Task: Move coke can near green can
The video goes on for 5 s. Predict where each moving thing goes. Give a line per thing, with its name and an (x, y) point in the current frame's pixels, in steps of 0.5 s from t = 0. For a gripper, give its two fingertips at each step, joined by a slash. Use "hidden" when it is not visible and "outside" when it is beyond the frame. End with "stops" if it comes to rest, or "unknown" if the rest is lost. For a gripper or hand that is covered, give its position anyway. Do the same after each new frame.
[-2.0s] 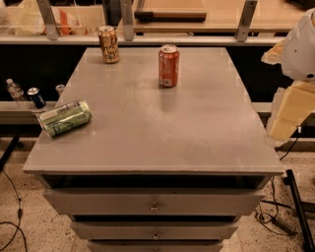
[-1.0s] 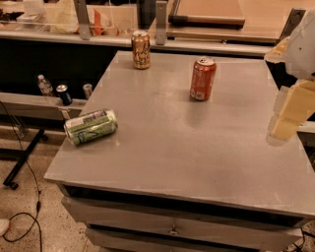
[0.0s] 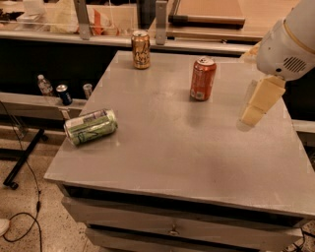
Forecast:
robot gripper with yellow fingers: (243, 127)/(241, 59) (238, 124)/(241, 58) (223, 112)/(236, 54) (205, 100)/(229, 50) (195, 94)/(228, 49) (191, 90)/(222, 52) (188, 87)/(216, 54) (186, 85)/(208, 57) (186, 82)/(202, 61) (186, 80)/(197, 65) (188, 74)/(196, 62)

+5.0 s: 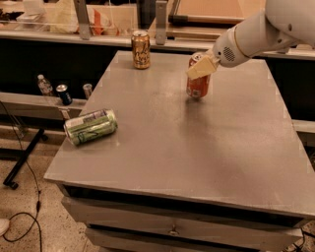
red coke can: (199, 75) (196, 66) (188, 64) (177, 66) (167, 67) (153, 70) (138, 73) (126, 76) (118, 79) (114, 82) (115, 81)
robot gripper with yellow fingers: (188, 74)/(196, 62) (185, 67)/(193, 53) (178, 67)/(185, 50) (168, 70)/(174, 51) (157, 73)/(163, 52) (145, 76)/(147, 54) (132, 79)/(131, 57) (121, 82)/(117, 59) (113, 85)/(109, 62) (109, 88)/(106, 65) (110, 87)/(106, 64)

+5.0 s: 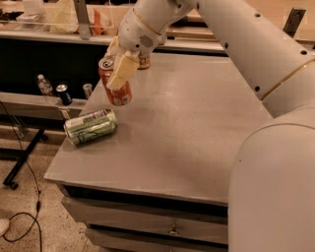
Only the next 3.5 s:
red coke can: (115, 81) (117, 82) (118, 84) (118, 90) stops
robot gripper with yellow fingers: (110, 87)/(106, 64) (111, 89)/(108, 66) (112, 90)/(109, 68) (113, 95)/(109, 73) (113, 98)/(109, 77) (112, 97)/(109, 76) (113, 98)/(108, 73) (123, 100)/(109, 62)

